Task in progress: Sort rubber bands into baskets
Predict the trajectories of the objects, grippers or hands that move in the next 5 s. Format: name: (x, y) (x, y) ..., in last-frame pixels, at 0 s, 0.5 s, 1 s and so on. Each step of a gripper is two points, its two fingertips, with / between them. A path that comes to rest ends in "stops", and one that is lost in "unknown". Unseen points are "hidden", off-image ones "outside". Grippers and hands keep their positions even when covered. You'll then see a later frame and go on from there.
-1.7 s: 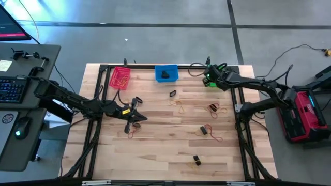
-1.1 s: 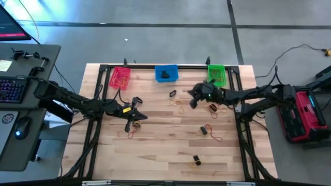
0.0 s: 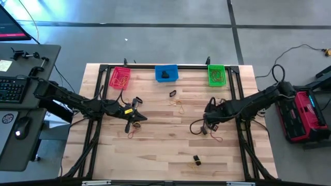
robot's left gripper: (147, 120)/(147, 120) (147, 120)/(147, 120) (147, 120)/(147, 120) (147, 120)/(147, 120) (147, 120)/(147, 120) (147, 120)/(147, 120) (147, 120)/(147, 120) (147, 120)/(147, 120) (147, 119)/(147, 119) (148, 115)/(148, 119) (151, 108)/(150, 116)
robot's right gripper: (213, 117)/(215, 114) (219, 114)/(221, 109) (218, 109)/(220, 107) (217, 108)/(217, 108) (218, 109)/(219, 107) (216, 111)/(218, 107) (216, 110)/(218, 107) (218, 112)/(219, 110) (215, 108)/(215, 108) (200, 100)/(200, 100) (185, 99)/(185, 99)

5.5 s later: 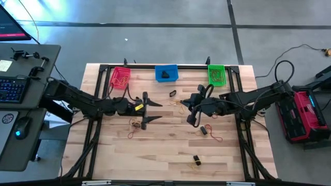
yellow rubber band: (179, 104) (180, 107) (180, 108) (180, 108) (180, 109) (179, 108) (175, 105) (163, 97) hidden hidden (120, 79)
robot's left gripper: (163, 106)/(163, 116) (175, 105)/(176, 117) (182, 102)/(183, 114) (183, 102)/(183, 111) (183, 105)/(183, 109) (182, 109)/(182, 109) (176, 105)/(176, 105) (170, 99)/(170, 99) (139, 74)/(139, 74) (123, 64)/(123, 64) (120, 71)/(120, 71)
robot's right gripper: (181, 102)/(181, 102) (180, 106)/(180, 106) (180, 106)/(180, 106) (180, 107)/(180, 107) (179, 108)/(179, 108) (179, 108)/(179, 108) (180, 106)/(181, 105) (180, 108)/(182, 102) (180, 109)/(180, 109) (180, 112)/(180, 112) (180, 111)/(180, 111)

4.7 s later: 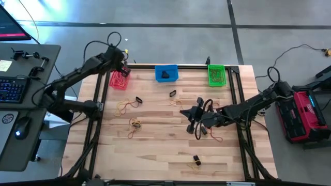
robot's left gripper: (121, 65)/(121, 65) (120, 74)/(120, 74) (120, 75)/(121, 76) (121, 74)/(124, 77) (120, 68)/(124, 71) (122, 67)/(126, 71) (126, 68)/(129, 71) (131, 69)/(131, 69) (135, 71)/(135, 71) (141, 82)/(141, 82) (143, 102)/(143, 102)

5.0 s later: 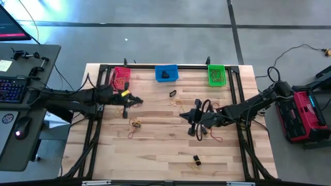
yellow rubber band: (136, 125) (136, 125) (136, 125) (136, 125) (136, 125) (137, 124) (139, 117) (138, 98) (129, 75) (122, 78) (122, 81)
robot's left gripper: (143, 102)/(143, 102) (134, 129)/(133, 130) (132, 131)/(131, 135) (129, 124)/(131, 128) (132, 123)/(133, 126) (131, 126)/(131, 126) (134, 116)/(134, 116) (130, 88)/(130, 88) (118, 68)/(118, 68) (114, 67)/(114, 67) (115, 68)/(116, 70)

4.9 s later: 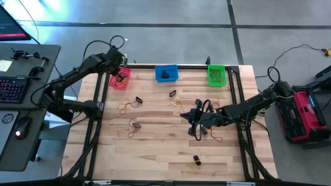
robot's left gripper: (115, 68)/(116, 69) (116, 68)/(119, 71) (129, 67)/(129, 67) (135, 71)/(135, 71) (138, 74)/(138, 74) (139, 75)/(139, 75) (141, 81)/(141, 81) (147, 95)/(147, 95) (158, 112)/(158, 112) (163, 119)/(163, 119) (160, 123)/(160, 123)
robot's right gripper: (180, 115)/(180, 115) (180, 115)/(180, 115) (180, 115)/(180, 115) (180, 115)/(180, 115) (180, 115)/(180, 115) (180, 115)/(180, 115) (180, 115)/(180, 115) (180, 116)/(180, 116) (180, 118)/(180, 118) (182, 121)/(182, 121) (181, 130)/(181, 130)

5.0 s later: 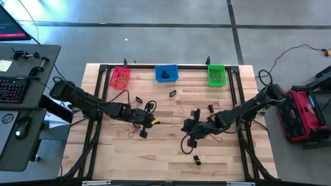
yellow rubber band: (194, 166) (194, 166) (194, 166) (194, 166) (194, 166) (194, 166) (194, 166) (194, 162) (193, 159) stops
robot's left gripper: (160, 123)/(160, 123) (154, 122)/(154, 122) (153, 123)/(153, 123) (153, 124)/(153, 124) (153, 124)/(153, 124) (153, 125)/(153, 125) (152, 126)/(152, 126) (152, 126)/(152, 126) (153, 126)/(153, 126) stops
robot's right gripper: (181, 130)/(181, 130) (190, 141)/(190, 139) (195, 154)/(198, 150) (194, 158)/(197, 154) (192, 159)/(195, 155) (193, 158)/(195, 156) (192, 156)/(192, 156) (183, 143)/(183, 143) (178, 129)/(178, 129) (172, 101)/(172, 101) (168, 77)/(168, 77)

